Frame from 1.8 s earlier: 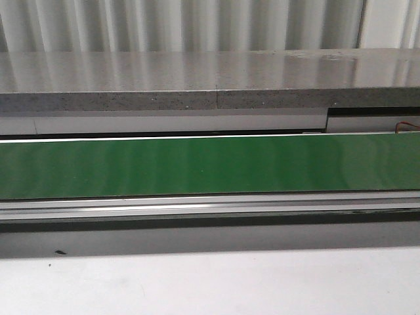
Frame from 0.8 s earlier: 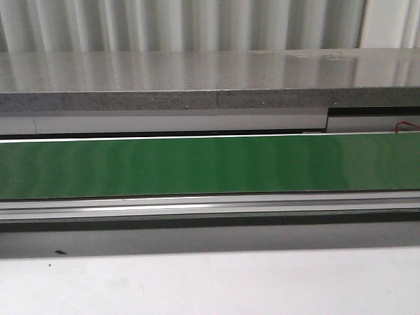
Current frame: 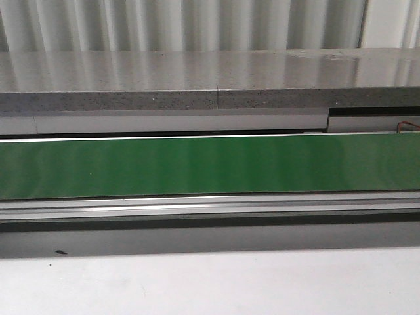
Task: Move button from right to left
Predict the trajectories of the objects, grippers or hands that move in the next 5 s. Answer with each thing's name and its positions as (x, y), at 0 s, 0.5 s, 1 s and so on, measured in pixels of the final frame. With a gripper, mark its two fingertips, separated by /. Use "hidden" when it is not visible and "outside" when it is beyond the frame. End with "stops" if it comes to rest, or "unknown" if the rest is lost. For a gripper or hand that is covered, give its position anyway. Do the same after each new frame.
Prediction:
push button with yellow cap and blue base: hidden hidden hidden hidden hidden hidden hidden hidden (419, 145) (408, 146) (382, 147)

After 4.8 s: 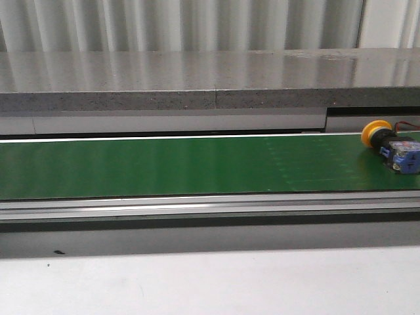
push button with yellow cap and blue base: (392, 147) (365, 148) (337, 149) (308, 149) (278, 150) (248, 151) (218, 152) (189, 153) (158, 154) (132, 155) (113, 144)
robot's left gripper: outside outside outside outside outside outside outside (82, 121)/(128, 93) (103, 150)/(155, 140) (104, 185)/(155, 181) (110, 183)/(138, 182)

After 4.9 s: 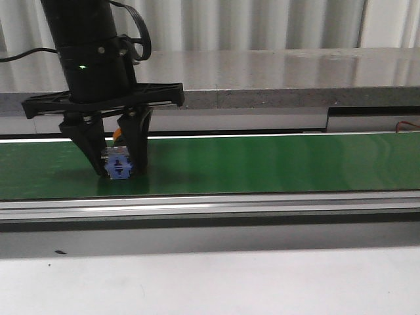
push button with yellow cap and blue base: (123, 154) (68, 99) hidden hidden hidden hidden hidden hidden hidden hidden hidden
robot's left gripper: (113, 187)/(140, 185) (48, 129)/(77, 127) outside outside outside outside outside outside outside outside outside

